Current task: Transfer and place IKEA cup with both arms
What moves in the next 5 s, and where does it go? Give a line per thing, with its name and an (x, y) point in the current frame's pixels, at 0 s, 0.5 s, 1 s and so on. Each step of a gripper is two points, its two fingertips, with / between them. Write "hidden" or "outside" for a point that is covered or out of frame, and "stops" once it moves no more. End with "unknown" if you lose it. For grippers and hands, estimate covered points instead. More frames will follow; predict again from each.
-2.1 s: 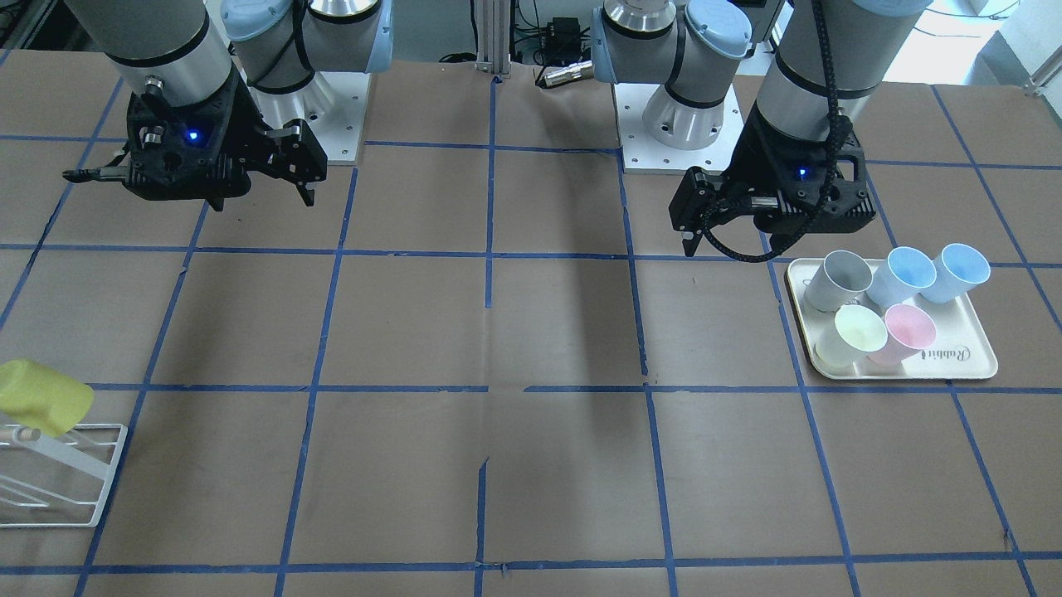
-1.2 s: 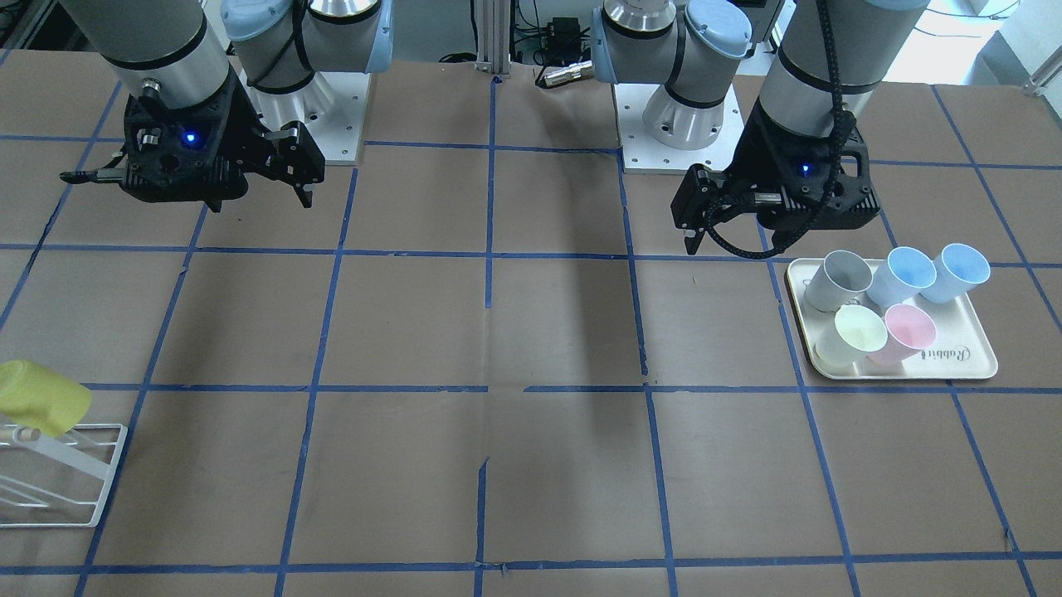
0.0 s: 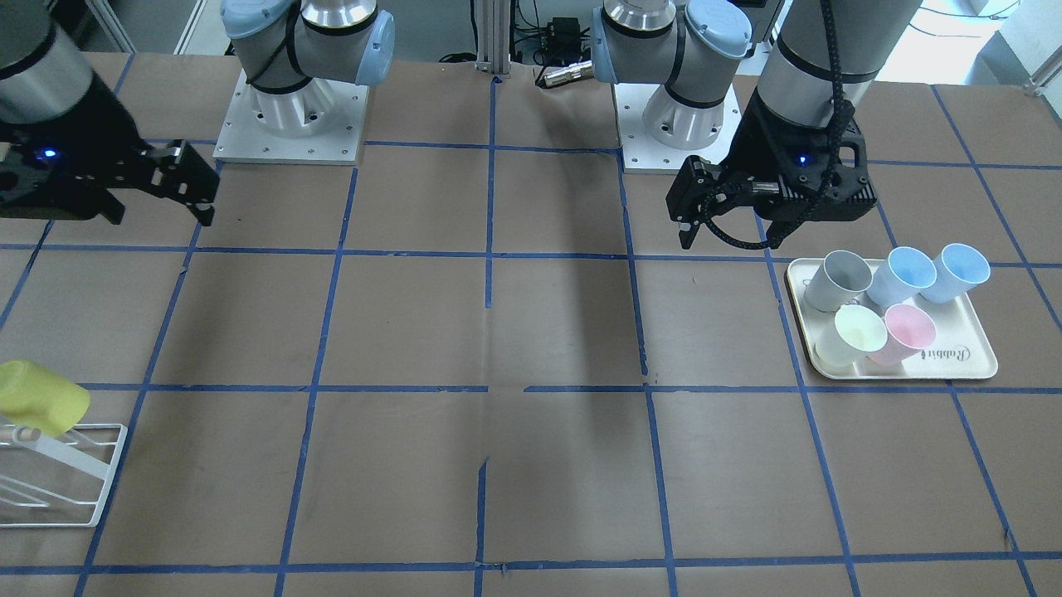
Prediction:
robot's right gripper: (210, 218)/(128, 216) (107, 231)/(22, 233) (111, 228)/(28, 227) (104, 267)/(19, 270) (80, 284)/outside (30, 337)/outside (43, 368)/outside (53, 375)/outside (62, 381)/outside (63, 384)/outside (59, 377)/(3, 383)

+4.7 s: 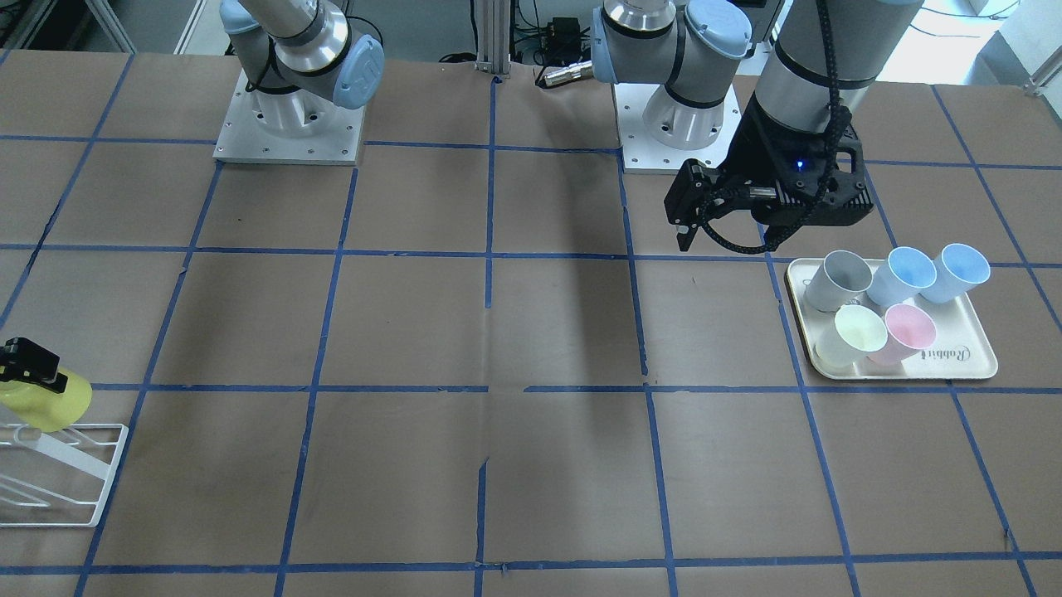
yellow cup: (43, 398) (43, 401) (46, 403) (41, 391) (34, 371) (30, 308) (103, 308) (201, 302) (347, 276) (446, 238) (485, 220)
white wire rack: (50, 473) (50, 473) (50, 473) (51, 472) (52, 469) (53, 451) stops
robot's left gripper: (764, 246)/(686, 246) (764, 246)/(686, 246) (764, 246)/(686, 246) (764, 246)/(686, 246) (764, 246)/(686, 246) (764, 246)/(686, 246) (753, 245)/(676, 240) (696, 245)/(643, 215) (598, 225)/(593, 155) (572, 225)/(601, 144) (534, 220)/(560, 133)
robot's right gripper: (60, 384)/(5, 390) (60, 372)/(0, 379) (66, 371)/(7, 378) (60, 369)/(14, 374) (44, 335)/outside (38, 270)/outside (80, 257)/(33, 269) (207, 265)/(168, 291) (349, 225)/(320, 264) (446, 179)/(422, 222) (481, 164)/(455, 206)

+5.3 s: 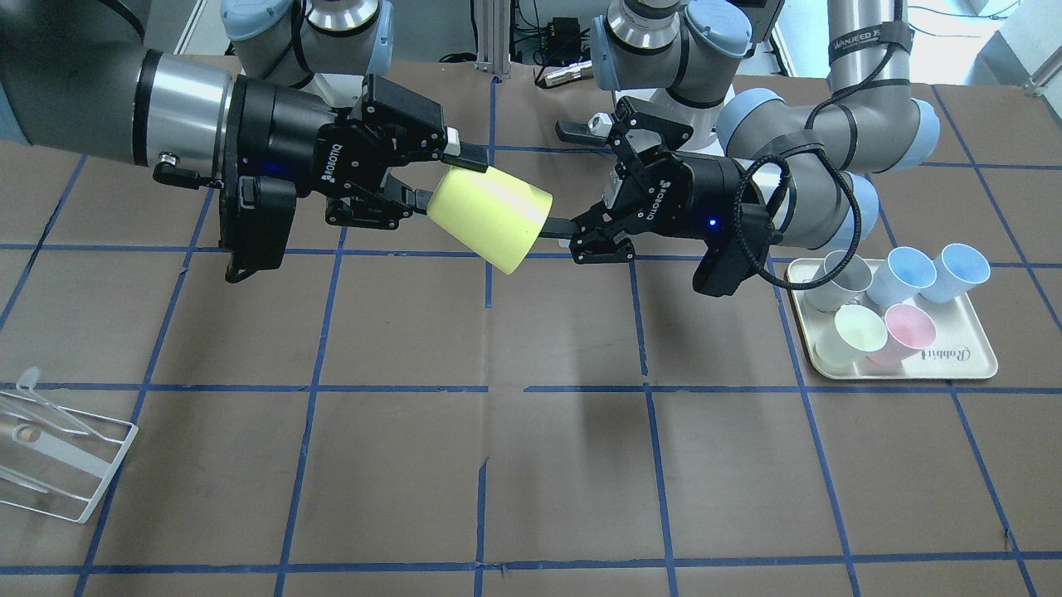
yellow cup: (489, 216) (493, 214) (496, 210) (507, 219) (550, 271) (594, 322) (752, 330) (910, 338) (1008, 339) (1023, 335) (1001, 335)
robot's left gripper: (529, 221)/(554, 135) (516, 218)/(537, 138) (509, 182)/(514, 163) (511, 171)/(512, 166) (524, 176)/(525, 172) (585, 288)/(584, 285) (705, 368)/(702, 367) (872, 349)/(869, 349) (1007, 317)/(1004, 317) (1013, 319)/(1011, 318) (979, 322)/(977, 321)
robot's right gripper: (483, 162)/(457, 204) (484, 160)/(458, 203) (484, 159)/(459, 202) (482, 150)/(448, 205) (458, 165)/(418, 217) (400, 177)/(353, 211) (298, 200)/(234, 205) (286, 215)/(209, 198) (312, 244)/(234, 231) (282, 252)/(204, 240) (285, 247)/(208, 236)

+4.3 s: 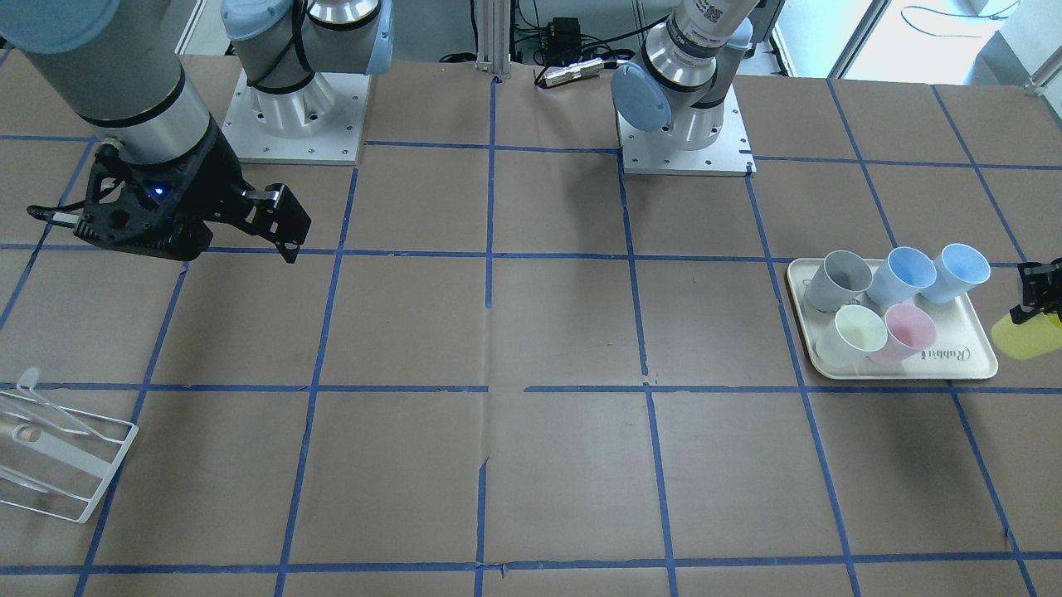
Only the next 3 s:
yellow cup: (1032, 335) (1010, 335) (988, 335) (965, 335) stops
robot's left gripper: (1018, 318)/(1016, 317) (993, 320)/(991, 319) (960, 323)/(957, 323) (991, 318)/(949, 311) (1039, 291)/(975, 282) (902, 285)/(828, 287) (778, 248)/(698, 245)

